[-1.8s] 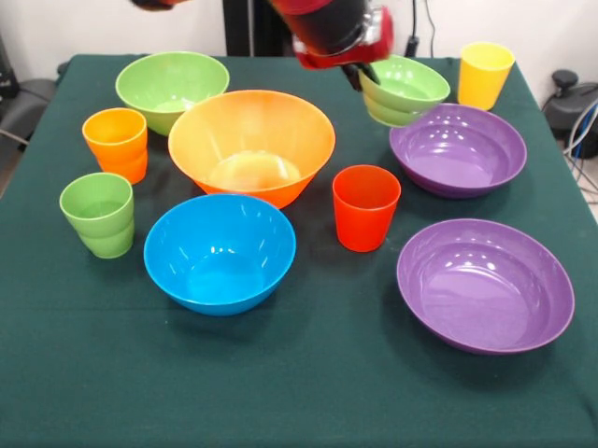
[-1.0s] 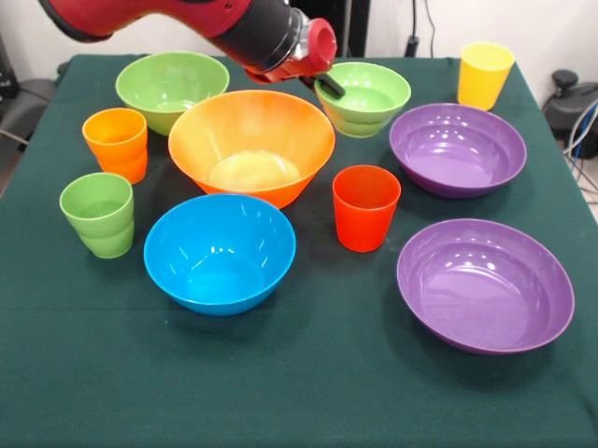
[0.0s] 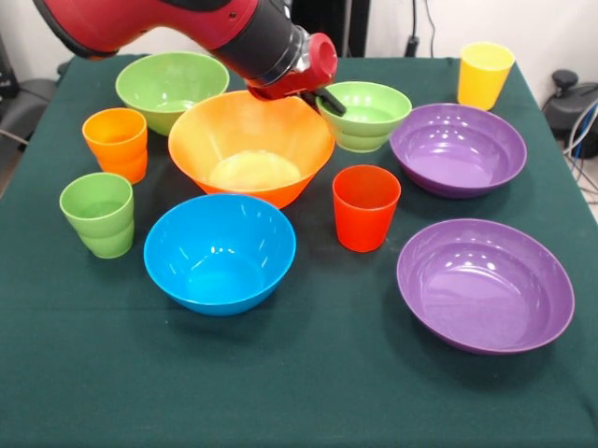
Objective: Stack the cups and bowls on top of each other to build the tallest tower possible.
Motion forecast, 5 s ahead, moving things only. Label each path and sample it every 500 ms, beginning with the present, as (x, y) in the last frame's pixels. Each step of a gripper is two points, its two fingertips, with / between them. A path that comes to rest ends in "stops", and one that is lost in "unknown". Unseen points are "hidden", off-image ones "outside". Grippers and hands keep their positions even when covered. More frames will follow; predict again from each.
small green ridged bowl: (363, 115) (376, 117) (379, 116) (383, 116) (385, 110) (391, 90) (400, 63) (412, 74) (406, 100) (398, 106) (381, 110)
robot gripper: (327, 117)/(344, 113) (338, 119)/(356, 115) (342, 119)/(360, 113) (345, 119)/(363, 113) (347, 115)/(366, 107) (352, 97)/(371, 86) (360, 71)/(378, 58) (369, 81)/(388, 67) (363, 105)/(383, 92) (351, 112)/(375, 100) (332, 115)/(357, 104)

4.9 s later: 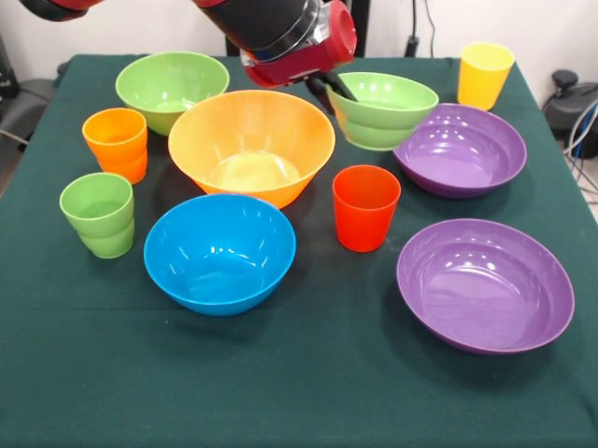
small green ridged bowl: (381, 109) (378, 113) (371, 120) (372, 130) (381, 122) (385, 122) (389, 124) (397, 128) (394, 135) (373, 137) (348, 142)
robot gripper: (333, 114)/(358, 104) (330, 118)/(355, 106) (324, 124)/(348, 113) (327, 134)/(349, 120) (338, 127)/(358, 112) (342, 126)/(362, 111) (346, 129)/(364, 113) (355, 132)/(374, 118) (354, 140)/(373, 128) (335, 142)/(353, 132) (307, 146)/(326, 139)

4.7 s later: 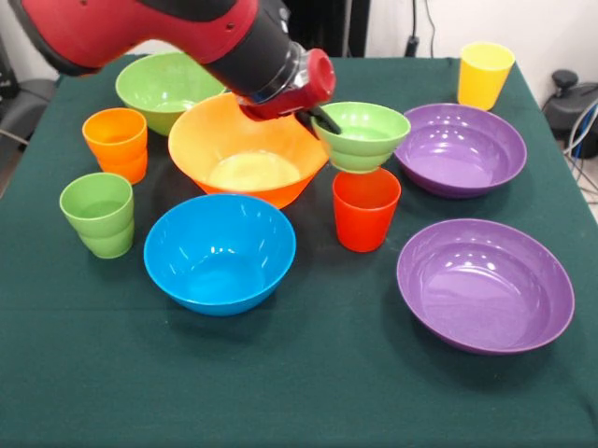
small green ridged bowl: (361, 136) (339, 146) (327, 160) (337, 147) (351, 140) (362, 133) (366, 123) (368, 122) (369, 128) (369, 133) (354, 140)
robot gripper: (321, 141)/(339, 133) (297, 149)/(318, 143) (284, 161)/(309, 154) (295, 150)/(319, 142) (310, 144)/(333, 133) (320, 138)/(342, 126) (326, 128)/(347, 115) (328, 128)/(348, 113) (329, 133)/(348, 117) (328, 138)/(347, 122) (313, 144)/(331, 127)

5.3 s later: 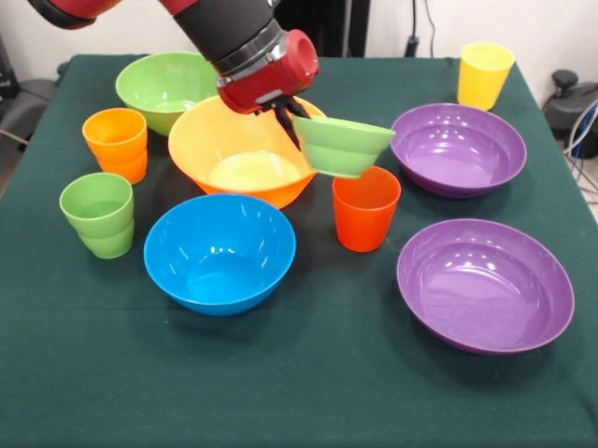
small green ridged bowl: (341, 146) (331, 143) (335, 144) (374, 140) (422, 133) (441, 127) (427, 127) (403, 108) (385, 93) (384, 75) (391, 39)
large orange bowl: (251, 148) (251, 148) (251, 148) (263, 150) (278, 153) stops
robot gripper: (300, 149)/(318, 132) (292, 146)/(309, 128) (298, 148)/(314, 131) (336, 147)/(351, 130) (382, 139)/(399, 126) (400, 132)/(417, 122) (386, 132)/(405, 122) (364, 110)/(380, 105) (343, 94)/(359, 90) (336, 75)/(357, 65) (337, 33)/(359, 21)

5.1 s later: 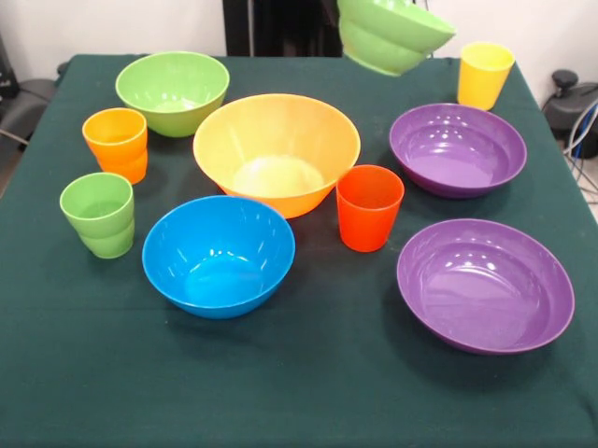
small green ridged bowl: (392, 32) (412, 17) (384, 38) (345, 76) (337, 106) (344, 134) (351, 155) (357, 165) (359, 164) (349, 145) (340, 136)
robot gripper: (337, 25)/(360, 12) (350, 10)/(371, 0) (322, 33)/(345, 19) (288, 72)/(312, 56) (285, 102)/(309, 93) (294, 131)/(317, 123) (302, 151)/(324, 141) (308, 161)/(329, 150) (312, 161)/(333, 150) (306, 141)/(327, 134) (298, 134)/(318, 127)

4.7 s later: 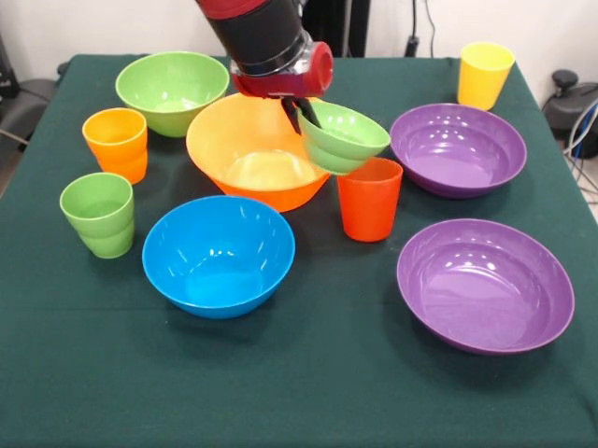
small green ridged bowl: (342, 137) (338, 135) (346, 133) (368, 133) (382, 133) (394, 129) (401, 122) (402, 119) (397, 123) (391, 128) (387, 129)
robot gripper: (299, 133)/(320, 128) (297, 135)/(317, 126) (305, 133)/(324, 125) (327, 130)/(347, 126) (343, 130)/(363, 127) (354, 125)/(374, 122) (359, 119)/(379, 116) (358, 117)/(380, 113) (353, 121)/(375, 116) (347, 125)/(369, 121) (342, 126)/(365, 122)

